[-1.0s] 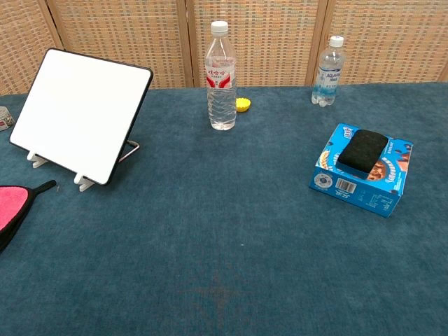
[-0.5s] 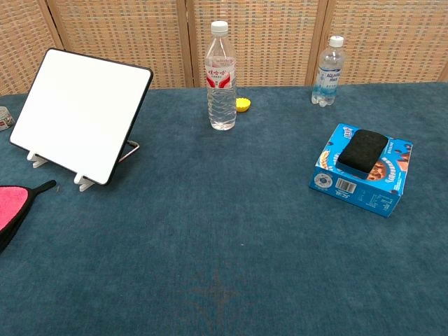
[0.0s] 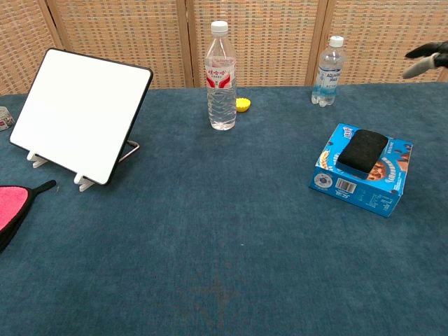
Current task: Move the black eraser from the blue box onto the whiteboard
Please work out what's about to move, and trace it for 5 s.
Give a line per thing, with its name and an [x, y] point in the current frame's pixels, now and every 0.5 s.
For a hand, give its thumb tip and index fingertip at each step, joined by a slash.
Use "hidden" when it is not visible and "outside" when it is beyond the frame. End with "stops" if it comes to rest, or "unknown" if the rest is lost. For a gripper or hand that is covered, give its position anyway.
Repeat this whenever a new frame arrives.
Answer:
black eraser with blue base: [362, 153] [362, 153] [366, 153] [320, 151] [233, 195] [179, 225] [179, 233] [179, 233] [179, 233] [179, 233] [191, 228]
left robot hand: outside outside outside outside outside outside outside [0, 140]/[12, 71] [85, 215]/[163, 161] [145, 242]/[220, 229] [173, 242]/[216, 241]
right robot hand: [447, 116]/[404, 76] [406, 165]/[346, 127] [383, 171]/[348, 144] [333, 171]/[302, 144] [252, 214]/[215, 190] [202, 239]/[159, 221] [249, 158]/[152, 115] outside outside outside outside

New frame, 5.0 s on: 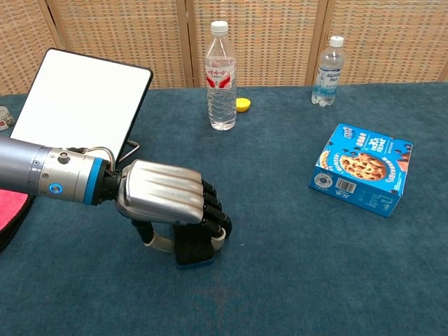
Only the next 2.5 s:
black eraser with blue base: [192, 233] [183, 159] [93, 96] [77, 93] [80, 102] [81, 103]
left robot hand: [173, 247]/[216, 247] [172, 177]/[215, 161] [94, 114]/[121, 87] [80, 108]/[97, 78] [84, 117]/[108, 47] [24, 112]/[29, 23]

